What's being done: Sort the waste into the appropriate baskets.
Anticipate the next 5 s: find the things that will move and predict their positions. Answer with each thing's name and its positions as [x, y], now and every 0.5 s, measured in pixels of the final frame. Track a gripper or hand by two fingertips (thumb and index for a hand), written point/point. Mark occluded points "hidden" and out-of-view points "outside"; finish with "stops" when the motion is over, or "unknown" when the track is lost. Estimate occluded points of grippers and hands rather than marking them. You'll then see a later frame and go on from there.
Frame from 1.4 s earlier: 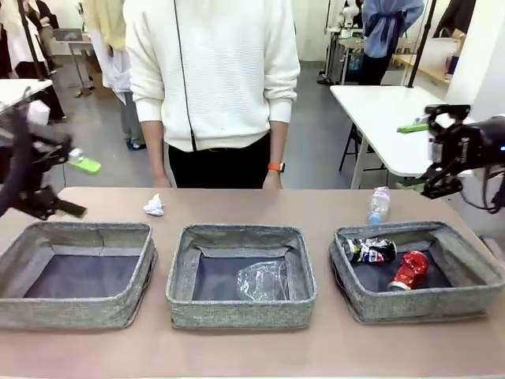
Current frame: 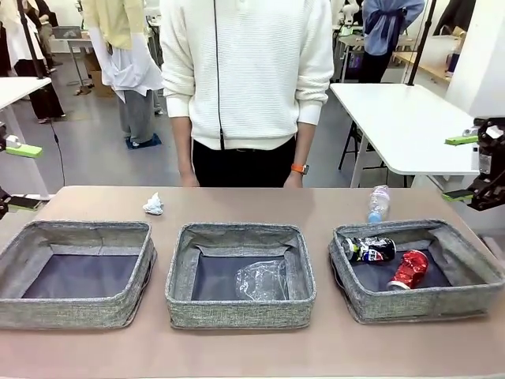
hand on the left: [198, 197]/[193, 207] [196, 183]/[182, 194] [193, 170]/[172, 181] [193, 164]/[167, 175] stops
robot's left gripper: [40, 157]/[39, 203] [40, 157]/[39, 203] [40, 157]/[39, 203] [42, 157]/[39, 203] [141, 147]/[110, 164] [144, 148]/[113, 164] [146, 149]/[115, 163] [145, 168]/[113, 179] [162, 201]/[132, 211] [165, 198]/[136, 206] [164, 204]/[143, 209]

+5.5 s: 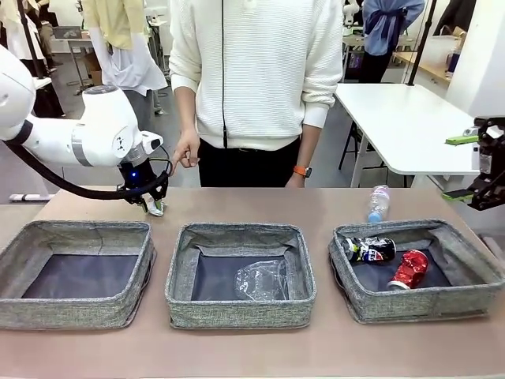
crumpled white paper: [155, 206] [153, 206] [125, 174] [97, 150] [98, 143] [148, 111] [227, 70] [235, 57] stops
hand on the left: [193, 164]/[170, 177] [192, 164]/[168, 176] [194, 173]/[184, 178] [182, 192]/[177, 201] [177, 196]/[172, 206] [176, 197]/[171, 207] [180, 197]/[175, 207] [192, 197]/[187, 207] [199, 196]/[194, 206] stops
hand on the right: [285, 195]/[290, 205] [283, 194]/[288, 205] [278, 194]/[283, 204] [267, 190]/[272, 201] [263, 189]/[269, 200] [265, 189]/[271, 200] [269, 190]/[274, 201] [278, 193]/[283, 204] [286, 195]/[291, 205] [279, 186]/[286, 193] [307, 163]/[322, 176]
robot's left gripper: [159, 208]/[146, 210] [152, 208]/[150, 208] [131, 182]/[129, 183] [93, 149]/[90, 149] [91, 153]/[88, 154] [156, 108]/[153, 109] [229, 69]/[227, 69] stops

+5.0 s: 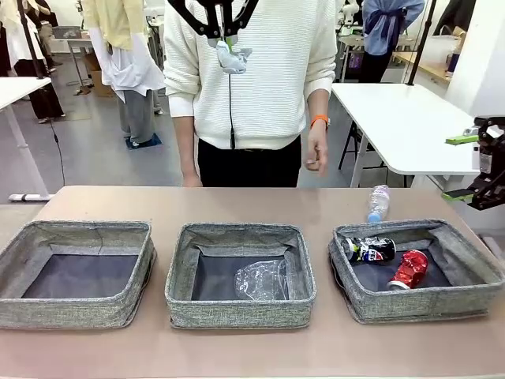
crumpled white paper: [233, 58] [233, 58] [233, 58] [233, 58] [233, 58] [233, 58] [233, 58] [233, 58] [233, 58] [213, 68] [176, 99]
hand on the right: [307, 163]/[322, 176] [313, 165]/[335, 176] [319, 166]/[348, 177] [324, 167]/[358, 177] [324, 167]/[358, 177] [300, 169]/[321, 184] [262, 168]/[273, 186] [221, 164]/[222, 183] [179, 160]/[171, 180] [162, 159]/[149, 179] [160, 158]/[146, 178]
robot's left gripper: [230, 66]/[227, 66] [230, 66]/[227, 66] [230, 66]/[227, 66] [230, 66]/[227, 66] [230, 66]/[227, 66] [230, 66]/[227, 66] [230, 66]/[227, 66] [230, 66]/[227, 66] [230, 66]/[227, 66] [230, 66]/[227, 66] [159, 102]/[157, 102]

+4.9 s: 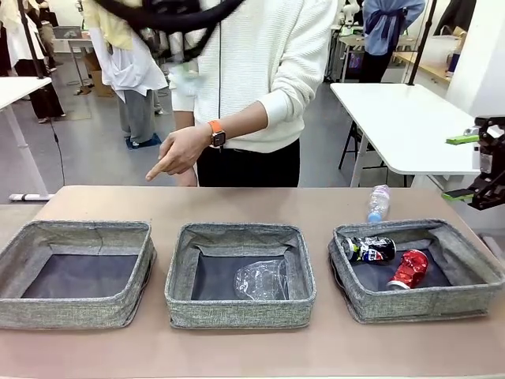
crumpled white paper: [186, 80] [135, 174] [96, 246] [99, 247] [90, 287] [104, 290] stops
hand on the left: [196, 190]/[191, 201] [196, 190]/[190, 201] [195, 189]/[189, 201] [194, 190]/[188, 201] [192, 191]/[187, 202] [189, 193]/[183, 204] [178, 197]/[173, 207] [180, 197]/[175, 208] [190, 197]/[185, 208] [194, 197]/[189, 208] [196, 197]/[191, 208]
hand on the right: [160, 159]/[147, 178] [157, 157]/[144, 177] [155, 156]/[141, 176] [154, 157]/[141, 178] [154, 156]/[141, 176] [176, 158]/[166, 175] [265, 184]/[268, 194] [278, 189]/[283, 199] [282, 192]/[287, 203] [297, 187]/[309, 198] [315, 178]/[335, 192]
robot's left gripper: [188, 88]/[185, 88] [88, 188]/[85, 190] [96, 254]/[94, 256] [105, 238]/[91, 247] [105, 222]/[68, 246] [113, 158]/[85, 197] [73, 90]/[87, 137] stops

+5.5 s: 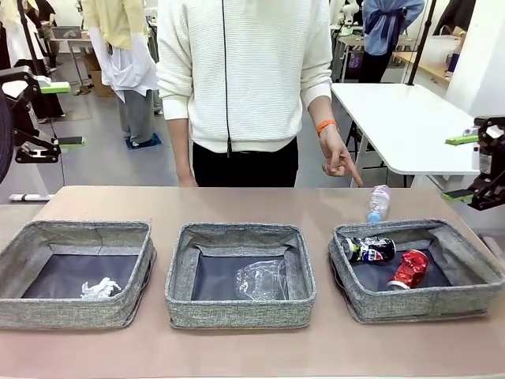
clear plastic bottle with blue cap: [379, 204] [379, 204] [379, 204] [379, 204] [379, 204] [382, 204] [383, 205] [384, 204] [391, 186] [425, 179] [438, 195]
hand on the left: [197, 197]/[193, 208] [198, 198]/[193, 208] [199, 198]/[194, 208] [199, 198]/[194, 208] [198, 197]/[193, 208] [199, 198]/[194, 208] [198, 198]/[194, 208] [198, 198]/[193, 208] [197, 198]/[192, 208] [192, 199]/[187, 209] [178, 199]/[173, 209]
hand on the right: [333, 170]/[361, 185] [334, 170]/[362, 185] [336, 170]/[363, 185] [335, 169]/[363, 184] [332, 168]/[361, 183] [333, 168]/[362, 183] [333, 168]/[362, 183] [333, 167]/[362, 182] [330, 165]/[360, 178] [299, 181]/[312, 188] [277, 188]/[283, 198]
robot's right gripper: [448, 196]/[447, 146] [398, 197]/[374, 169] [431, 197]/[400, 173] [421, 193]/[390, 178] [403, 200]/[375, 187] [399, 204]/[372, 192] [386, 201]/[382, 199] [389, 200]/[381, 196] [389, 196]/[383, 193] [431, 166]/[422, 162] [439, 198]/[429, 194]

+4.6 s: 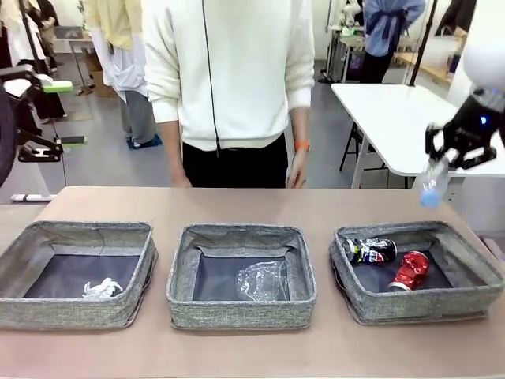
clear plastic bottle with blue cap: [435, 181] [439, 198] [361, 166] [274, 108] [261, 77] [260, 74] [260, 74] [260, 74] [260, 74] [260, 74] [250, 156]
hand on the left: [191, 199]/[186, 209] [174, 199]/[170, 209] [178, 199]/[173, 209] [182, 199]/[178, 209] [197, 200]/[193, 210] stops
hand on the right: [290, 186]/[297, 192] [274, 189]/[279, 200] [274, 189]/[279, 201] [279, 193]/[283, 204] [287, 196]/[292, 206] [284, 197]/[289, 208] [283, 195]/[288, 205] [274, 186]/[281, 197] [255, 182]/[264, 200] [236, 177]/[248, 203] [233, 177]/[245, 204]
robot's right gripper: [437, 177]/[428, 172] [441, 194]/[431, 190] [370, 163]/[360, 160] [276, 102]/[265, 100] [270, 72]/[258, 69] [267, 72]/[255, 69] [268, 72]/[256, 69] [268, 72]/[256, 69] [268, 72]/[256, 69] [268, 72]/[256, 69] [251, 134]/[239, 132]

